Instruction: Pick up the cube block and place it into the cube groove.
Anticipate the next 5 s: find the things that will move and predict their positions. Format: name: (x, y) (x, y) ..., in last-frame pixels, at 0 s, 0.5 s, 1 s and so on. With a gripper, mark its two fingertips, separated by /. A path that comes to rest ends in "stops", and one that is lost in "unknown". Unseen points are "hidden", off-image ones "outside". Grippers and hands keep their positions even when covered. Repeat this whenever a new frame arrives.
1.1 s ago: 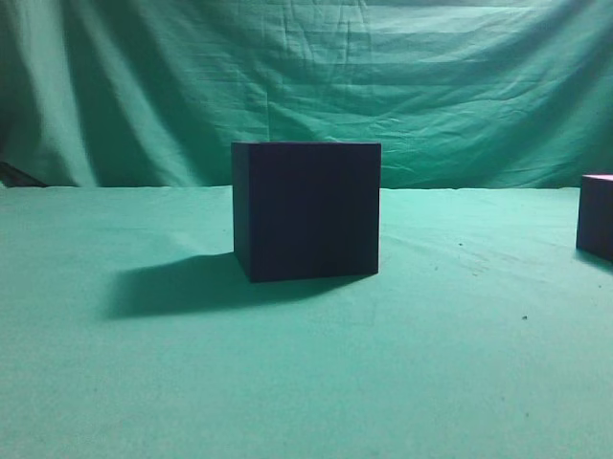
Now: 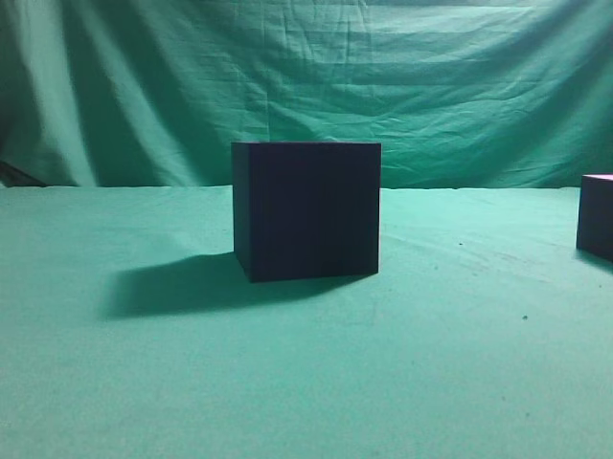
small dark purple cube: (609, 218) (609, 218) (609, 218) (608, 215) (604, 197) (579, 150) (393, 59) (311, 84) hidden hidden hidden
large dark box with cube groove: (306, 209) (306, 209) (306, 209) (306, 209) (306, 209) (306, 209) (306, 209) (310, 209) (316, 210) (321, 210) (321, 210)
robot gripper: outside outside outside outside outside (556, 149)/(604, 150) (349, 44)/(444, 56) (265, 75)/(359, 84) (267, 109)/(374, 113) (258, 110)/(393, 117) outside

